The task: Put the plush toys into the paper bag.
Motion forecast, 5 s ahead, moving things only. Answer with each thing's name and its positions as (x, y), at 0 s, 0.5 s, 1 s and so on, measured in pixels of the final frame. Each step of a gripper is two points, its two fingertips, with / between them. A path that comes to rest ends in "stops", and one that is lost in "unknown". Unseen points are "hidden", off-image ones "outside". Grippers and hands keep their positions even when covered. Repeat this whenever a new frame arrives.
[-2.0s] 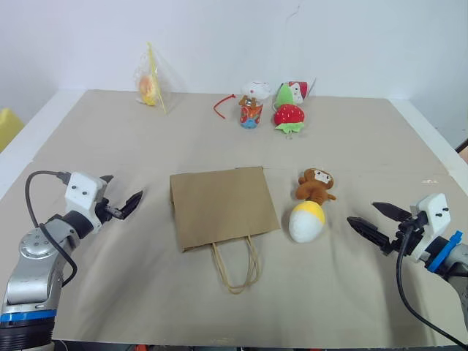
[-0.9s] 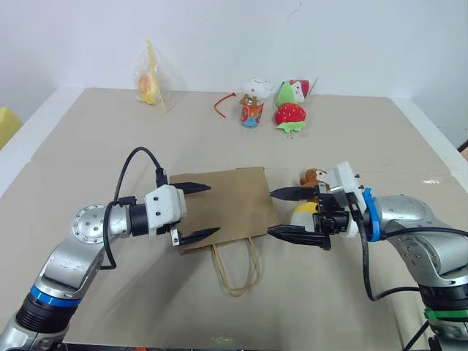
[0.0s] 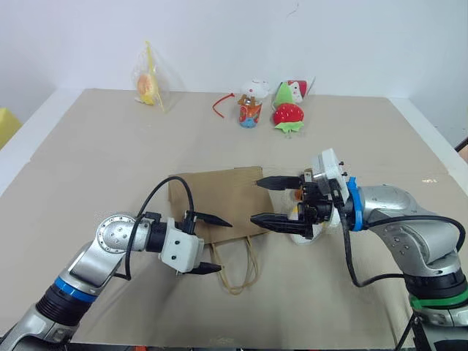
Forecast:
brown paper bag: (222, 207) (222, 205) (221, 197) (222, 184) (223, 183) (224, 181) (227, 175) (223, 179) (217, 177) (216, 175) (212, 174)
left gripper: (233, 226)/(224, 267) (236, 233)/(230, 257) (226, 230)/(224, 235) (230, 182)/(231, 188) (232, 174)/(233, 177) (238, 169)/(238, 172) (239, 152)/(241, 155) (228, 156)/(229, 160) (208, 135)/(210, 138) (202, 113)/(205, 116) (192, 107)/(195, 109)
right gripper: (255, 182)/(250, 219) (252, 188)/(252, 229) (260, 196)/(259, 235) (265, 211)/(266, 249) (243, 206)/(243, 219) (220, 189)/(220, 193) (216, 202)/(216, 205) (221, 214)/(221, 217) stops

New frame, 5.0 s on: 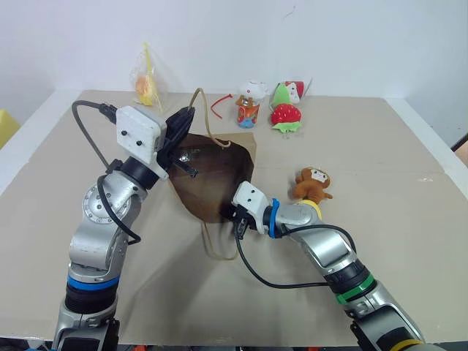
brown paper bag: (212, 174) (218, 176) (220, 174) (221, 173) (222, 173) (223, 173) (223, 172) (223, 171) (224, 171) stops
white and yellow egg plush: (306, 222) (306, 222) (306, 222) (304, 218) (288, 207) (247, 188) (217, 181) (205, 181) stops
left gripper: (192, 107)/(195, 109) (207, 132)/(210, 134) (213, 141)/(215, 143) (217, 146)/(219, 149) (218, 145)/(220, 148) (219, 142)/(222, 145) (220, 138)/(222, 141) stops
right gripper: (220, 211)/(220, 214) (241, 206)/(239, 215) (290, 200)/(283, 224) (307, 205)/(298, 232) (288, 200)/(280, 217) (245, 184)/(241, 195) (215, 182)/(212, 190) (242, 173)/(235, 188) (327, 148)/(307, 174) (310, 173)/(298, 187) (306, 182)/(303, 186)

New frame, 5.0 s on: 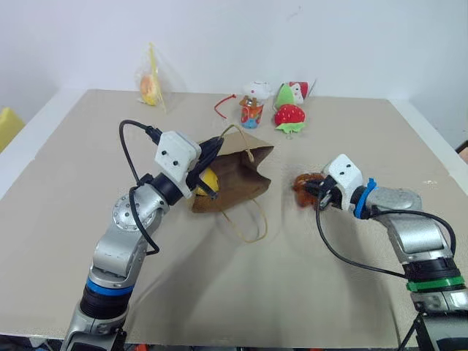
brown monkey plush: (312, 189) (279, 174) (279, 176) (282, 171) (281, 169) (257, 174) (238, 167) (232, 166) (230, 170) (228, 172) (226, 174)
right gripper: (306, 182)/(303, 186) (268, 183)/(263, 190) (301, 150)/(282, 172) (290, 168)/(273, 185) (286, 172)/(281, 178) (264, 175)/(260, 183) (245, 170)/(241, 177) (239, 166)/(234, 180) (259, 164)/(251, 190) (259, 189)/(255, 201) (259, 208)/(258, 211)

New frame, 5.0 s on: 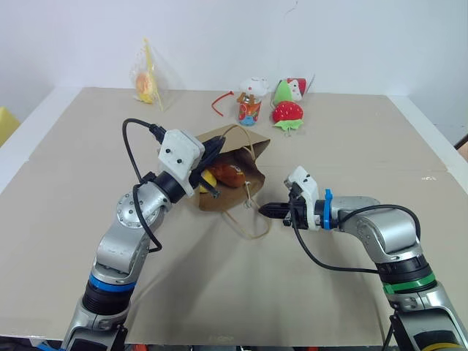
brown paper bag: (228, 167) (237, 167) (241, 170) (235, 170) (237, 171) (233, 170) stops
white and yellow egg plush: (202, 181) (219, 185) (231, 192) (233, 187) (235, 188) (230, 186) hidden hidden hidden hidden hidden
brown monkey plush: (226, 174) (244, 170) (254, 169) (246, 163) (249, 165) (244, 163) (244, 162) (241, 165) hidden hidden hidden
left gripper: (224, 135)/(226, 138) (222, 123)/(224, 126) (218, 120)/(220, 123) (212, 121)/(233, 139) (184, 113)/(214, 141) (183, 151)/(205, 184) (170, 151)/(193, 184) (178, 158)/(200, 190) (176, 153)/(198, 184) (182, 158)/(204, 183) (184, 156)/(206, 180)
right gripper: (259, 208)/(258, 211) (284, 180)/(283, 183) (298, 158)/(297, 162) (282, 118)/(271, 140) (344, 111)/(335, 138) (259, 203)/(257, 207) (215, 180)/(214, 183) (207, 184)/(206, 187) (208, 181)/(207, 184) (208, 181)/(208, 184) (212, 181)/(211, 184)

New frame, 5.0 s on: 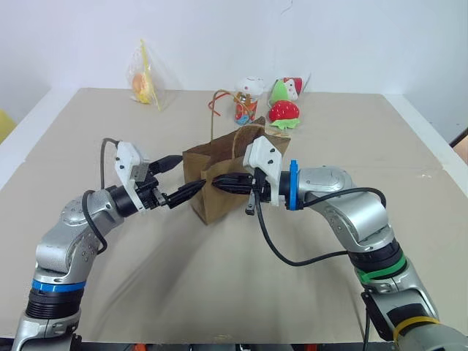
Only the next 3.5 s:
brown paper bag: (231, 170) (232, 171) (233, 171) (235, 173) (235, 173) (234, 172) (248, 192) (264, 217)
left gripper: (184, 156)/(206, 180) (188, 158)/(210, 180) (192, 160)/(214, 181) (200, 164)/(211, 171) (205, 168)/(207, 171) (203, 171)/(204, 174) (213, 185)/(214, 188) (224, 201)/(226, 206)
right gripper: (212, 181)/(211, 184) (213, 180)/(212, 183) (214, 179)/(214, 182) (214, 179)/(214, 182) (225, 176)/(224, 180) (276, 135)/(276, 168) (293, 118)/(291, 154) (310, 104)/(307, 143)

